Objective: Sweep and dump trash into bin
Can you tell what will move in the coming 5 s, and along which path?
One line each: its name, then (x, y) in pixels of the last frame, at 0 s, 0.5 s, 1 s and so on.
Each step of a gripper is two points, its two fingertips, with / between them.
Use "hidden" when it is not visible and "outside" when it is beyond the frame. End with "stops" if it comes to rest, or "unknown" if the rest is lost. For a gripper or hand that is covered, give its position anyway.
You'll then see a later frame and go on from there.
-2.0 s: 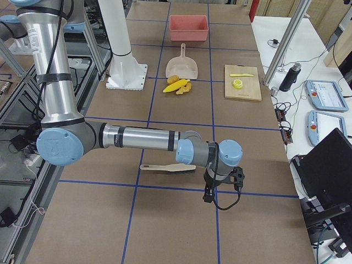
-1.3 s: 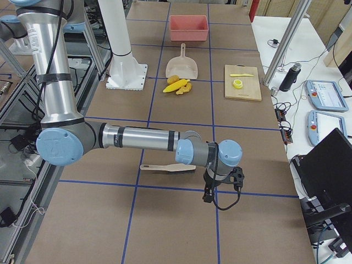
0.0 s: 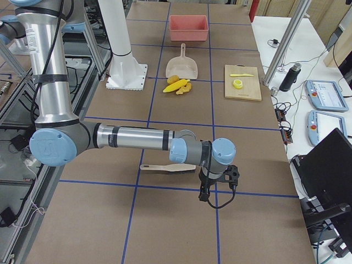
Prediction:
beige hand brush with black bristles: (170, 168) (170, 168) (170, 168) (170, 168) (170, 168) (170, 168) (170, 168) (170, 168) (170, 168) (171, 162) (172, 144)
robot's left gripper: outside/(187, 3) (197, 3)/(193, 7) (203, 18)/(197, 21) (204, 28)/(195, 29) (200, 34)/(190, 35) (200, 35)/(189, 35) (199, 35)/(187, 36) (193, 43)/(181, 43) (189, 46)/(178, 46) (189, 51)/(178, 52) (188, 55)/(177, 55)
robot's right gripper: (202, 178)/(201, 197) (203, 181)/(203, 200) (192, 182)/(194, 201) (179, 178)/(183, 196) (170, 173)/(173, 191) (160, 164)/(160, 181) (157, 159)/(155, 175) (153, 160)/(151, 176) (150, 164)/(148, 176) (150, 163)/(149, 168) (153, 134)/(152, 138)

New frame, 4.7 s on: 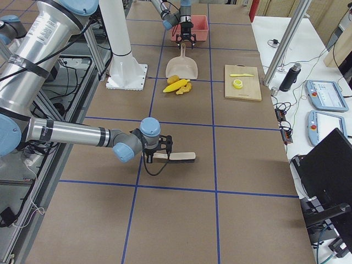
beige hand brush with black bristles: (172, 157) (171, 131) (170, 105) (170, 91) (171, 91) (172, 89) (173, 84) (173, 78) (174, 72) (176, 68) (179, 64)
yellow toy corn cob: (176, 86) (176, 86) (176, 86) (176, 86) (177, 85) (177, 84) (176, 81) (174, 77) (172, 73) stops
brown toy potato: (173, 80) (173, 80) (173, 80) (173, 80) (173, 80) (173, 79) (171, 76) (172, 70) (173, 66) stops
tan toy ginger root: (184, 89) (184, 89) (184, 89) (185, 89) (186, 89) (188, 88) (191, 85) (192, 81) (192, 77) stops
robot's left gripper: (188, 53)/(177, 53) (187, 57)/(176, 58) (185, 60)/(174, 60) stops
robot's right gripper: (151, 154)/(150, 159) (152, 117)/(152, 121) (148, 92)/(148, 95) (150, 86)/(150, 88) (150, 87)/(150, 90) (151, 85)/(151, 88) (152, 80)/(152, 83) (154, 75)/(153, 77) (153, 69)/(153, 71) (153, 62)/(153, 65) (158, 58)/(157, 61)

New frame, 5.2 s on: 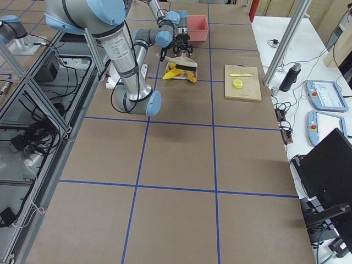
beige hand brush with black bristles: (180, 63) (184, 68) (189, 74) (188, 78) (184, 77) (181, 72) (179, 68) (179, 65) (179, 61) (184, 67) (188, 74)
tan toy ginger root: (191, 76) (190, 75) (189, 74) (188, 73) (188, 73) (188, 71) stops
robot's right gripper: (161, 59)/(161, 62) (168, 64)/(168, 67) (171, 72)/(171, 75) (171, 79)/(171, 81) (165, 76)/(165, 78) (162, 70)/(162, 72) (162, 66)/(162, 68) (163, 62)/(163, 65) (162, 58)/(162, 61) (162, 52)/(162, 54) (165, 54)/(165, 56)

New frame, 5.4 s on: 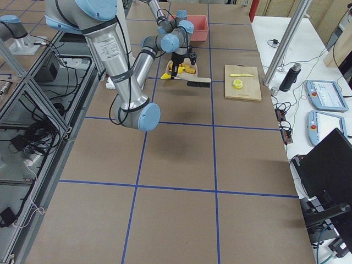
beige hand brush with black bristles: (193, 80) (190, 94) (187, 108) (186, 122) (186, 133) (185, 145) (178, 157) (175, 167) (173, 171) stops
beige dustpan: (182, 65) (183, 66) (184, 66) (184, 66) (184, 65) (184, 63) (185, 56) (193, 45) (197, 32) (198, 17) (198, 6)
yellow toy corn cob: (172, 73) hidden hidden hidden hidden (176, 70) (177, 63) (184, 52) (190, 38) (193, 22) (194, 11)
brown toy potato: (174, 66) hidden hidden hidden hidden (176, 64) (176, 57) (184, 47) (188, 34) (189, 19) (188, 8)
tan toy ginger root: (189, 69) (189, 69) (190, 69) (191, 69) (191, 68) (191, 66) (192, 59) (200, 47) (204, 33) (204, 17) (201, 5)
robot's left gripper: (185, 63)/(176, 64) (182, 64)/(178, 64) (181, 64)/(179, 64) (180, 64)/(180, 64) (180, 64)/(180, 64) (179, 62)/(179, 62) (181, 56)/(181, 56) (189, 45)/(188, 45) (188, 33)/(188, 33) (186, 19)/(186, 20) (183, 8)/(183, 8)
robot's right gripper: (172, 77)/(172, 79) (169, 97)/(169, 100) (166, 108)/(166, 111) (166, 119)/(166, 123) (166, 133)/(166, 137) (164, 139)/(163, 143) (156, 153)/(155, 157) (152, 166)/(152, 170) (152, 168)/(151, 172) (153, 164)/(152, 175) (159, 161)/(157, 177)

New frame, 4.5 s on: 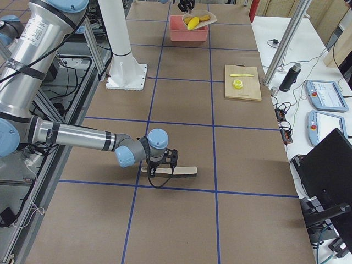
beige dustpan: (199, 18) (198, 7) (197, 3) (197, 3) (197, 4) (198, 4) (199, 3) (201, 1) (202, 1) (202, 2) (203, 5)
yellow toy corn cob: (193, 23) (194, 12) (194, 8) (193, 10) (190, 14) (189, 20) (190, 24) (192, 26) (189, 27) (185, 27) (183, 28)
brown toy potato: (189, 20) (188, 9) (188, 5) (188, 6) (189, 7) (190, 9) (193, 10) (196, 9) hidden hidden hidden
tan toy ginger root: (204, 18) (202, 6) (200, 2) (200, 2) (199, 2) (199, 14) (200, 27) (200, 30) stops
robot's left gripper: (186, 21)/(186, 21) (183, 8)/(183, 8) (182, 6)/(182, 6) (181, 6)/(181, 6) (185, 3)/(185, 3) (188, 1)/(188, 1) outside outside outside outside outside/(193, 0)
robot's right gripper: (153, 164)/(152, 175) (159, 160)/(157, 177) (173, 170)/(173, 188) (183, 174)/(185, 193) (185, 175)/(187, 194) (184, 176)/(185, 196) (184, 178)/(185, 198) (184, 179)/(185, 199) (186, 179)/(187, 199) stops

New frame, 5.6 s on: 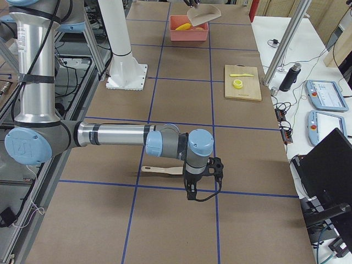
beige dustpan: (203, 13) (200, 29) (197, 45) (192, 54) (189, 59) (186, 63) (185, 65) stops
robot's left gripper: (191, 15)/(191, 15) (192, 32)/(192, 33) (190, 42)/(190, 42) (187, 51)/(187, 51) (184, 60)/(184, 60) (182, 61)/(182, 61) (181, 61)/(181, 61) (181, 61)/(181, 61) (181, 62)/(181, 62) (182, 62)/(180, 62) (186, 58)/(175, 59)
robot's right gripper: (189, 177)/(190, 197) (191, 172)/(191, 192) (195, 178)/(198, 198) (195, 180)/(197, 200) (195, 181)/(197, 201) (194, 181)/(197, 201) (195, 181)/(197, 201) (195, 181)/(197, 201) (195, 181)/(198, 201) stops

